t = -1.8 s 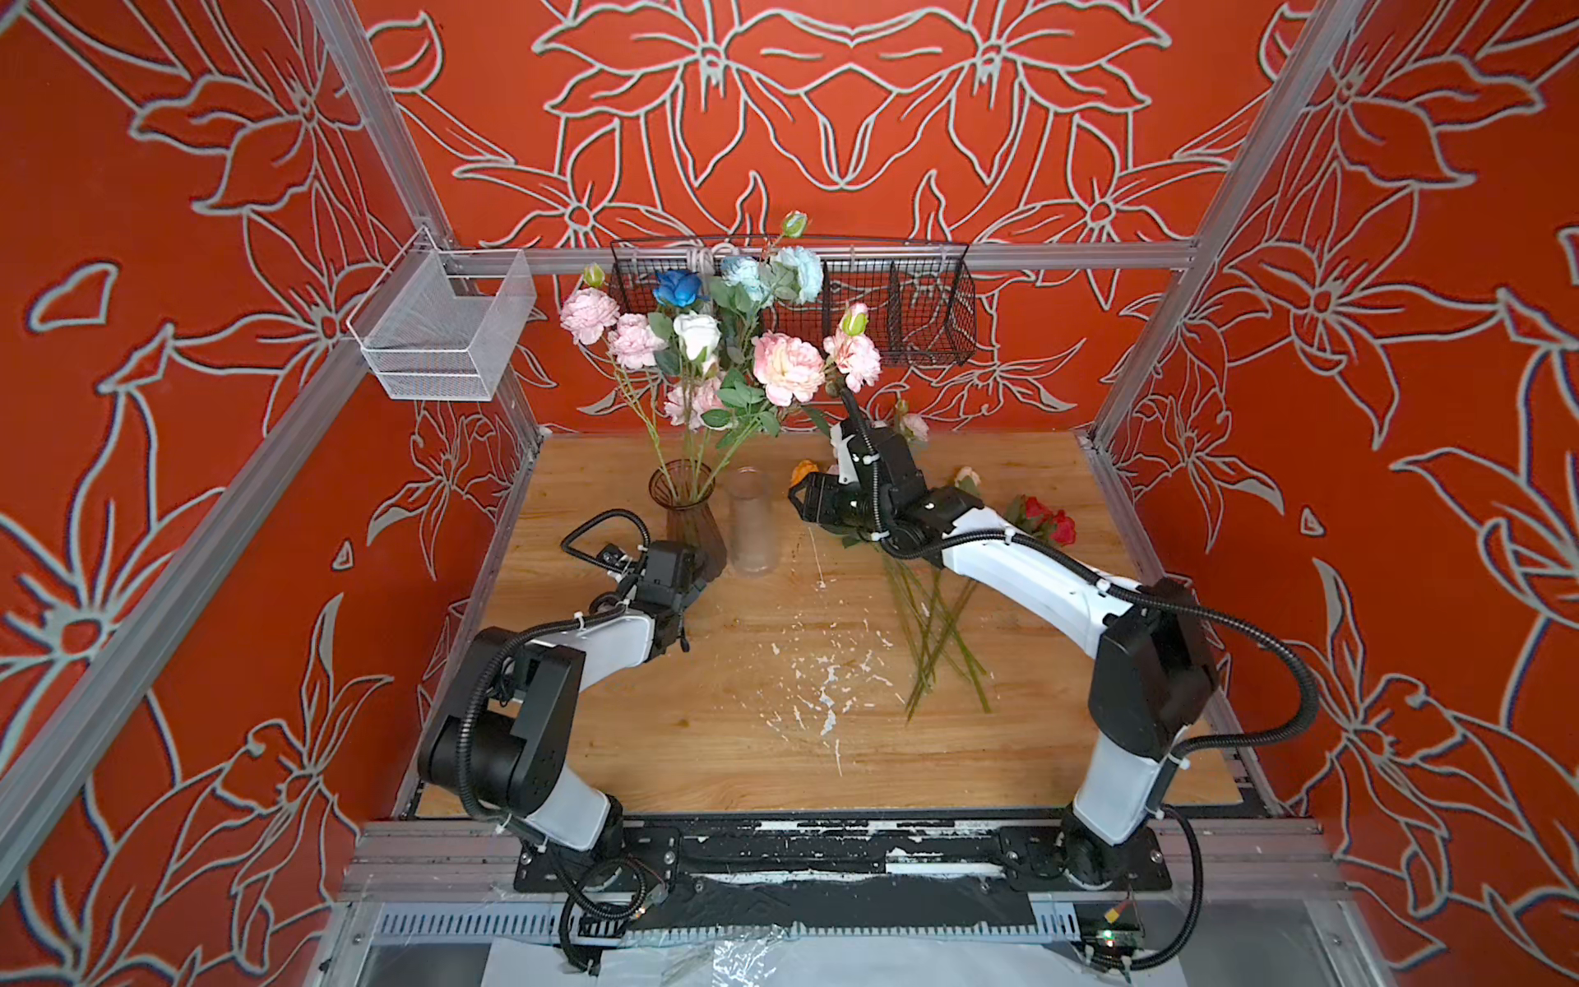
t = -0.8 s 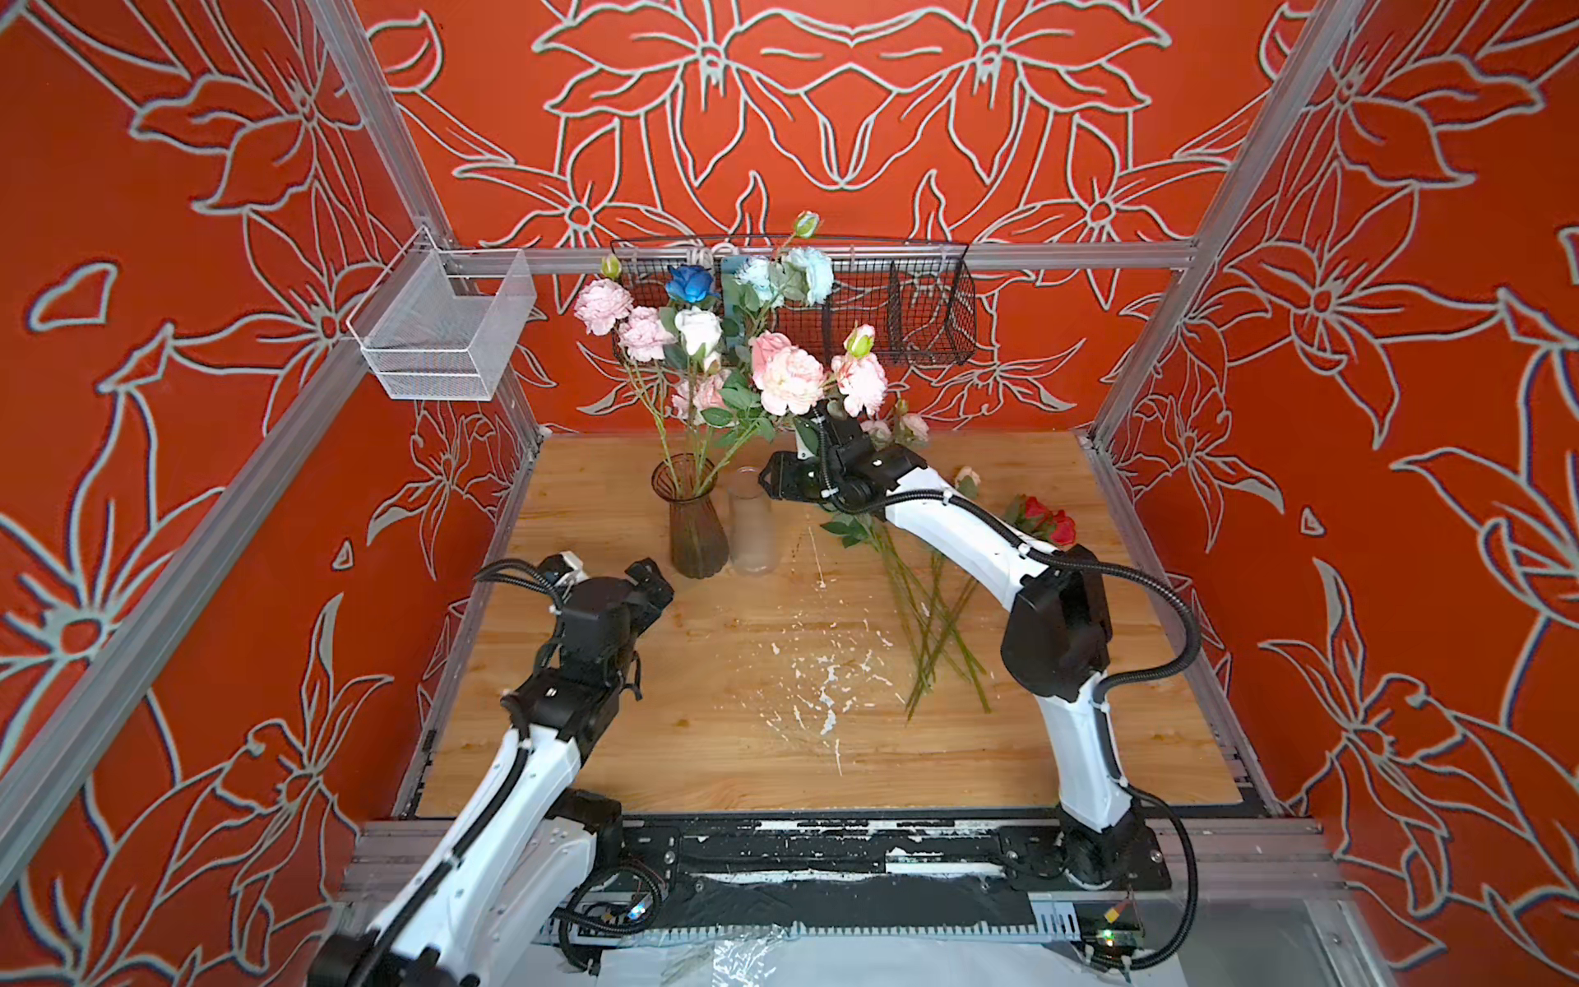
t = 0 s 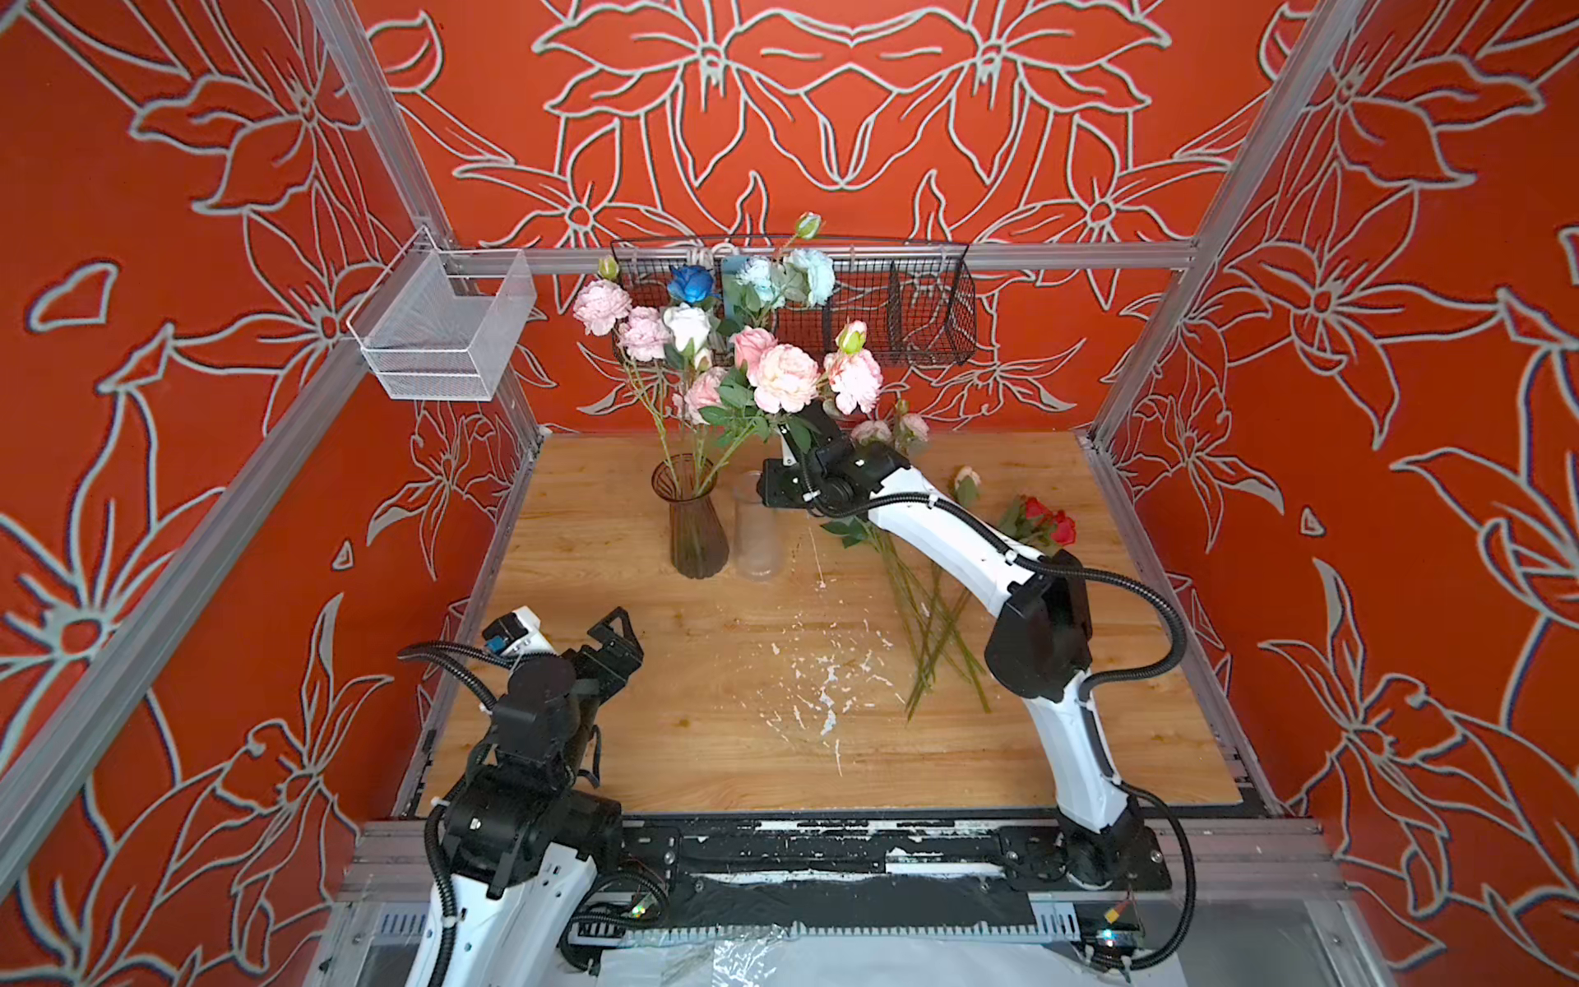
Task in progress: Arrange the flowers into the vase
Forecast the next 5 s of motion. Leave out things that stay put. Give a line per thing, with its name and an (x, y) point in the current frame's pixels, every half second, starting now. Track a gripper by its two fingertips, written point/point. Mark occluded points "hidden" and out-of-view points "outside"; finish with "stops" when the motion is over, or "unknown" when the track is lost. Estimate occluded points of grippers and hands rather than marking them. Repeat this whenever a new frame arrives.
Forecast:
clear ribbed glass vase: (757, 523) (767, 528) (792, 540) (836, 574) (866, 612) (866, 624) stops
robot's left gripper: (576, 650)/(623, 612) (571, 660)/(620, 623) (578, 663)/(627, 628) (596, 655)/(645, 625) (633, 644)/(670, 620) (653, 639)/(688, 616) (664, 605)/(699, 585) (687, 564)/(719, 541) (747, 550)/(784, 531) stops
robot's right gripper: (755, 486)/(772, 487) (776, 494)/(785, 494) (812, 519)/(818, 518) (865, 554)/(871, 553) (889, 588)/(894, 586) (875, 597)/(891, 592) (893, 581)/(919, 574) (990, 578)/(1007, 584) (948, 570)/(960, 577) (940, 556)/(946, 559) (947, 556)/(948, 557)

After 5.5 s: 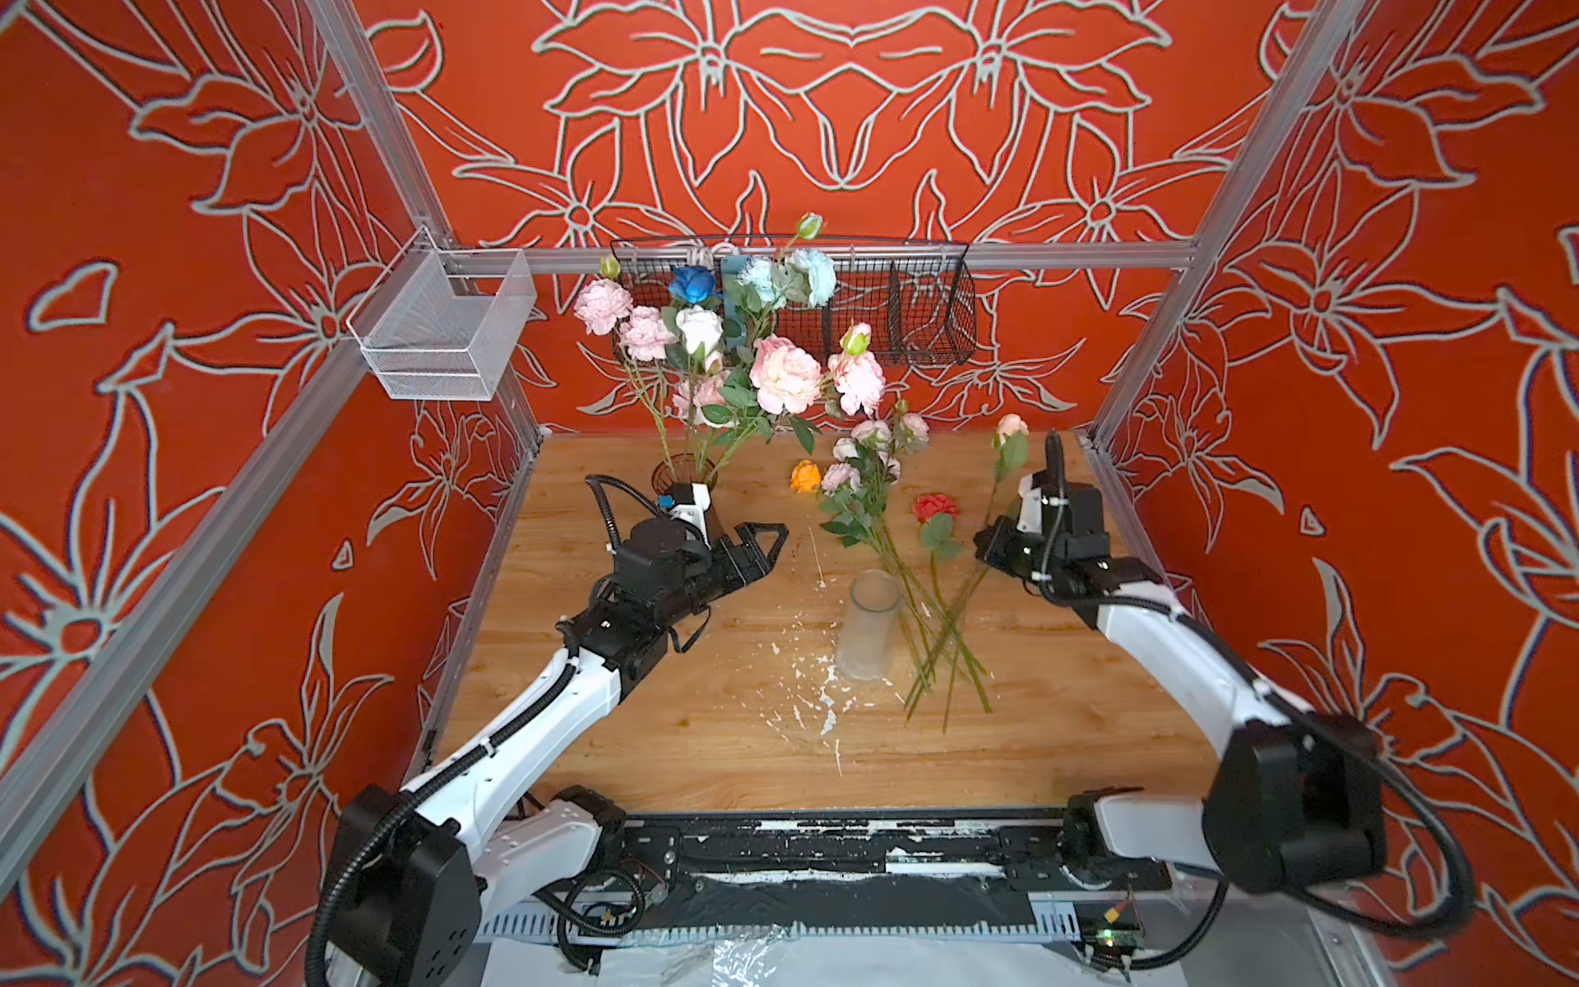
cream rose: (987, 533) (1063, 396) (1068, 299) (997, 321) (896, 461) (893, 472) (890, 482) stops
crimson rosebud: (997, 582) (997, 582) (997, 582) (997, 582) (997, 582) (997, 582) (997, 582) (992, 581) (981, 577) (1001, 520) (1042, 429)
robot's left gripper: (750, 549)/(785, 531) (781, 545)/(809, 528) stops
robot's right gripper: (976, 536)/(977, 537) (1027, 461)/(1028, 462) (1002, 382)/(1003, 382) (946, 392)/(947, 392) (882, 485)/(891, 484) (892, 505)/(924, 502) (1002, 511)/(1035, 524) (971, 566)/(983, 573) (968, 572)/(970, 573) (981, 515)/(982, 516) (990, 473)/(991, 473)

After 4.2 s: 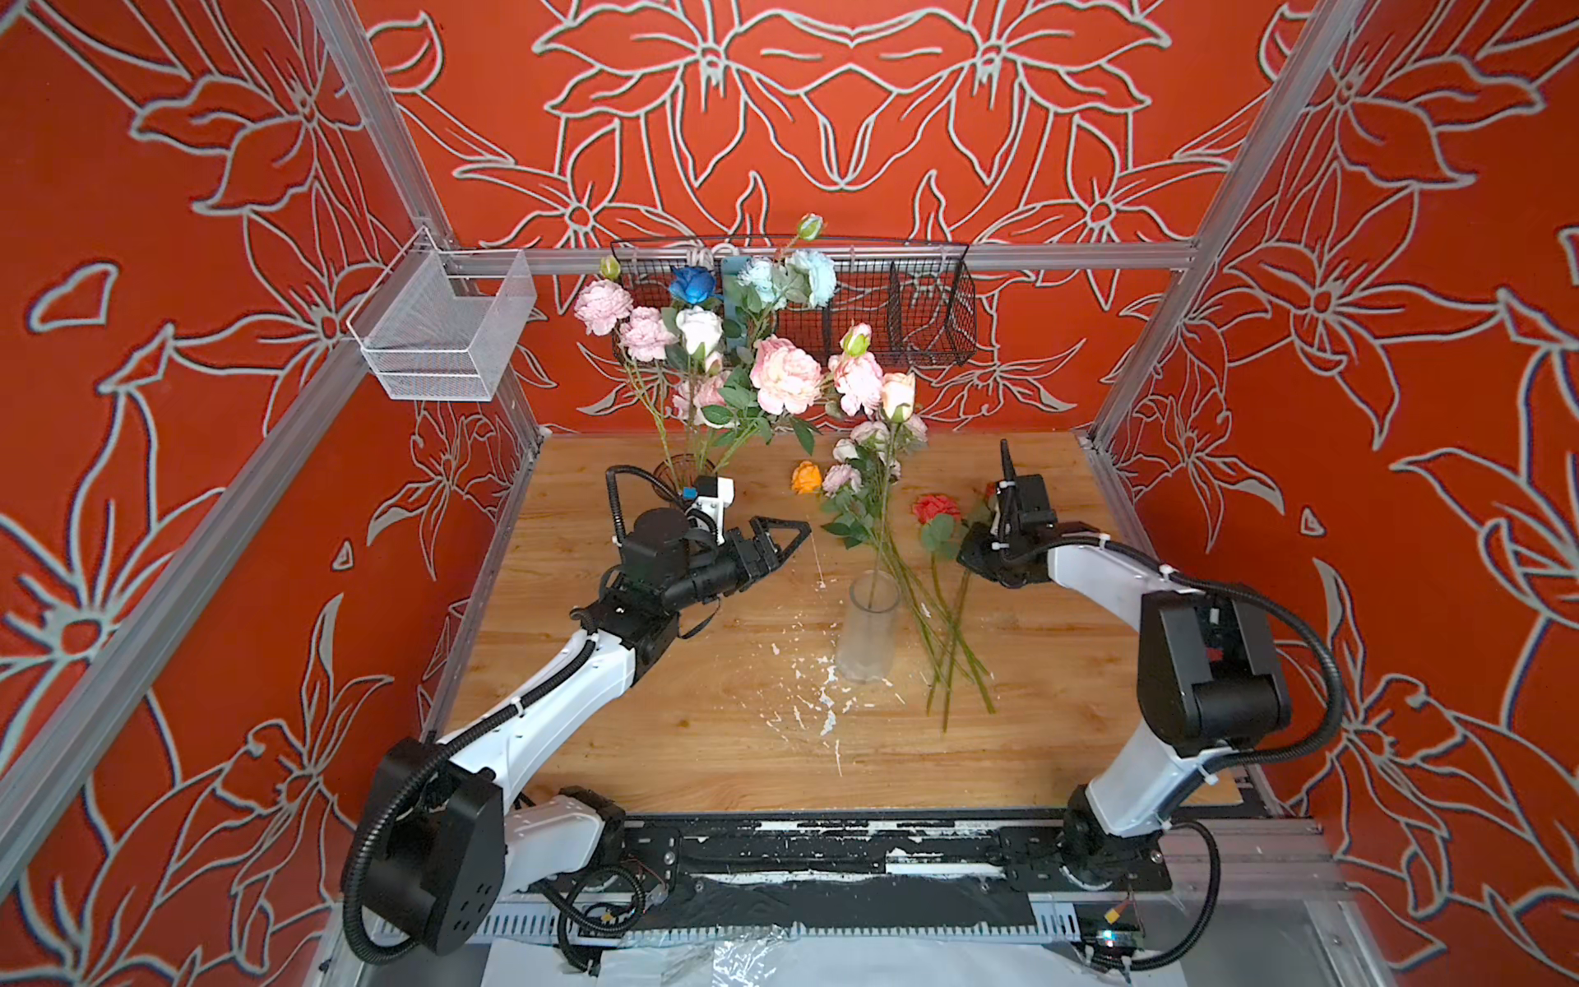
crimson rosebud: (977, 575) (1018, 484) (1058, 392) (983, 401) (939, 429) (916, 469) (898, 501) stops
crimson rose: (970, 572) (970, 572) (970, 572) (970, 572) (970, 572) (970, 572) (970, 572) (971, 574) (974, 577) (995, 490) (1021, 381)
robot's left gripper: (782, 549)/(808, 530) (781, 547)/(807, 529) (772, 529)/(797, 519) (767, 526)/(793, 518) (769, 527)/(794, 518) (771, 528)/(796, 518) (793, 559)/(823, 545) (795, 593)/(831, 571) (795, 589)/(831, 567) (785, 560)/(817, 542) (743, 533)/(772, 521)
robot's right gripper: (968, 558)/(969, 558) (988, 503)/(989, 504) (995, 449)/(996, 449) (946, 410)/(947, 410) (886, 506)/(897, 502) (904, 525)/(929, 516) (1001, 542)/(1024, 548) (963, 566)/(985, 575) (969, 576)/(970, 576) (1005, 543)/(1006, 544) (1013, 460)/(1014, 460)

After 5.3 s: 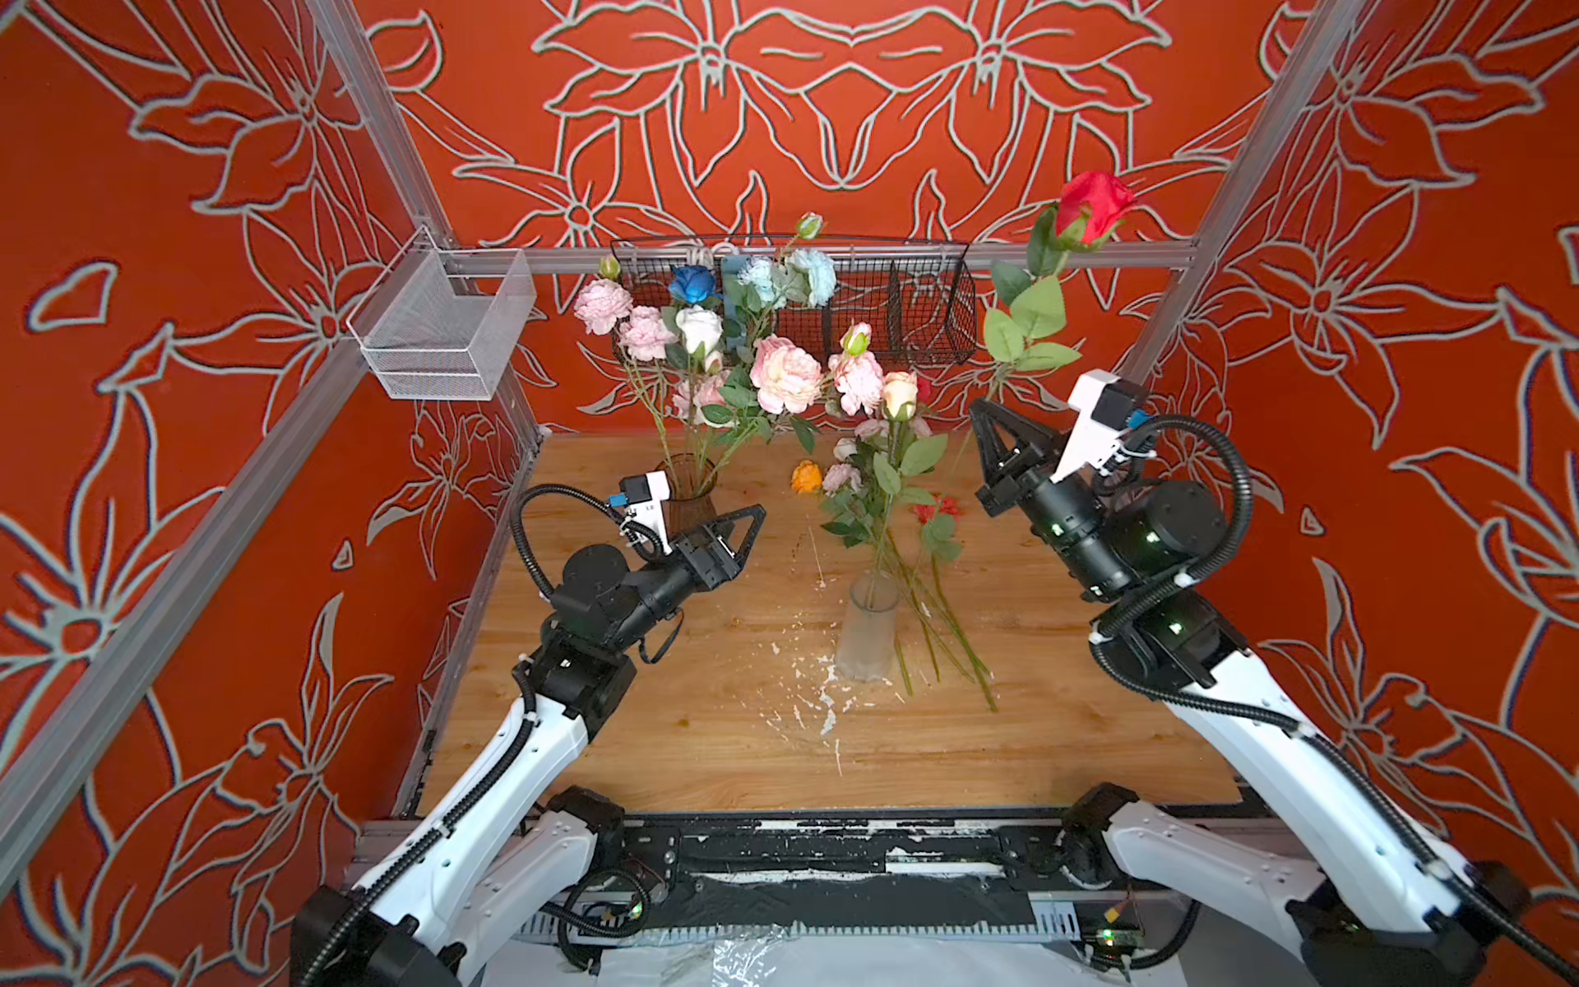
crimson rose: (1036, 316) (936, 432) (901, 479) stops
large orange-red rose: (950, 575) (950, 575) (950, 575) (950, 575) (951, 577) (953, 581) (955, 585) (953, 521) (951, 458) (941, 417) (896, 465)
robot's left gripper: (733, 522)/(762, 513) (734, 520)/(762, 511) (739, 520)/(766, 511) (754, 534)/(780, 518) (780, 571)/(811, 548) (783, 578)/(814, 554) (786, 564)/(815, 541) (780, 549)/(807, 529) (737, 526)/(766, 518) (725, 519)/(755, 513) (719, 515)/(749, 508)
robot's right gripper: (974, 402)/(974, 401) (900, 441)/(901, 441) (898, 514)/(922, 504) (973, 523)/(1005, 520) (967, 556)/(991, 563) (928, 565)/(946, 570) (947, 566)/(947, 567) (993, 502)/(994, 502) (1027, 448)/(1027, 447) (893, 424)/(894, 423) (861, 474)/(862, 473)

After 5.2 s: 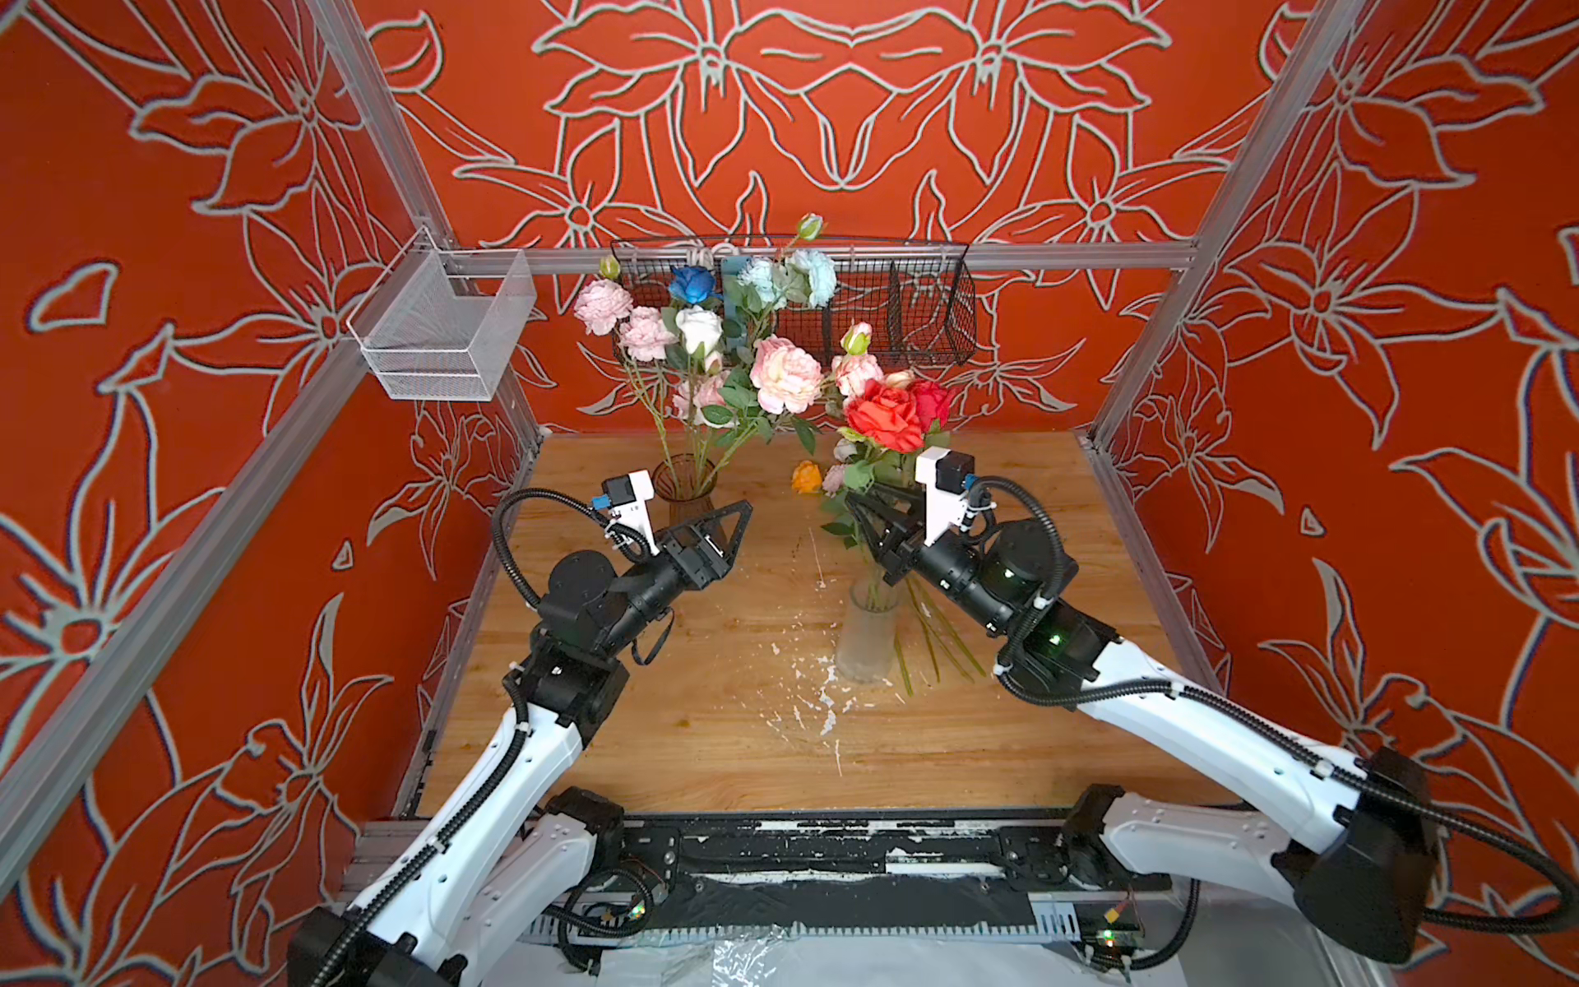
large orange-red rose: (878, 484) (874, 527) stops
pale pink peony spray with bud: (898, 511) (898, 511) (898, 511) (898, 511) (898, 511) (914, 515) (942, 521) (971, 525) (979, 510) (982, 485) (1063, 470)
small orange flower: (854, 548) (854, 548) (854, 548) (854, 548) (854, 548) (867, 551) (889, 557) (911, 564) stops
dusty pink flower stem: (886, 545) (886, 545) (886, 545) (886, 545) (886, 545) (902, 548) (926, 553) (948, 557) stops
robot's left gripper: (718, 515)/(748, 507) (722, 517)/(751, 507) (730, 525)/(758, 509) (750, 559)/(779, 531) (757, 565)/(786, 536) (761, 565)/(790, 537) (762, 564)/(791, 537) (761, 558)/(790, 532) (762, 558)/(791, 532) (766, 550)/(793, 525) (766, 540)/(791, 517)
robot's right gripper: (849, 493)/(863, 483) (880, 496)/(901, 484) (970, 526)/(991, 522) (999, 553)/(1016, 558) (908, 529)/(927, 535) (873, 550)/(880, 551) (927, 550)/(932, 552) (934, 552)/(946, 555) (934, 564)/(944, 566) (948, 534)/(950, 534) (996, 560)/(998, 560)

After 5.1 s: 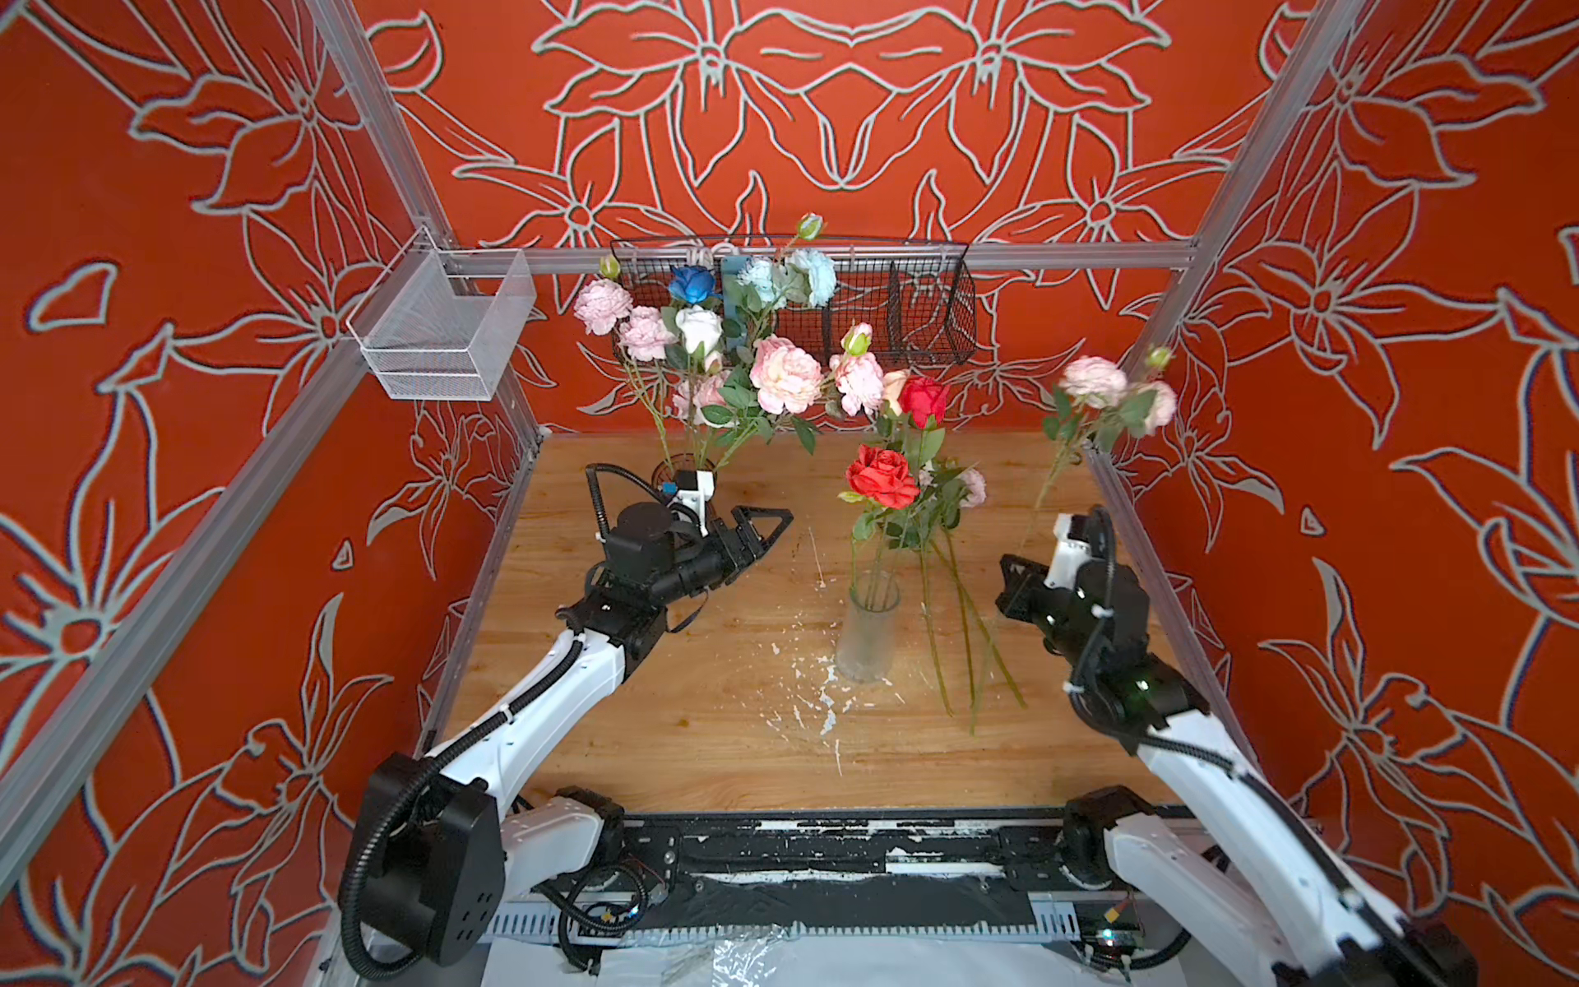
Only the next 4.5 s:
pale pink peony spray with bud: (1076, 469) (1278, 311) (1108, 253) (1043, 259) (983, 285) (929, 330) (925, 386) (910, 427) stops
robot's left gripper: (766, 540)/(791, 518) (762, 528)/(785, 512) (758, 523)/(781, 510) (755, 523)/(778, 510) (754, 521)/(776, 508) (753, 522)/(776, 508) (754, 521)/(776, 508) (753, 521)/(776, 507) (760, 534)/(785, 516) (784, 568)/(816, 544)
robot's right gripper: (1006, 557)/(1007, 558) (1055, 457)/(1056, 457) (941, 445)/(942, 444) (917, 438)/(919, 437) (887, 451)/(889, 450) (866, 490)/(867, 489) (864, 536)/(884, 524) (889, 541)/(920, 524) (985, 529)/(1011, 527) (951, 567)/(972, 572)

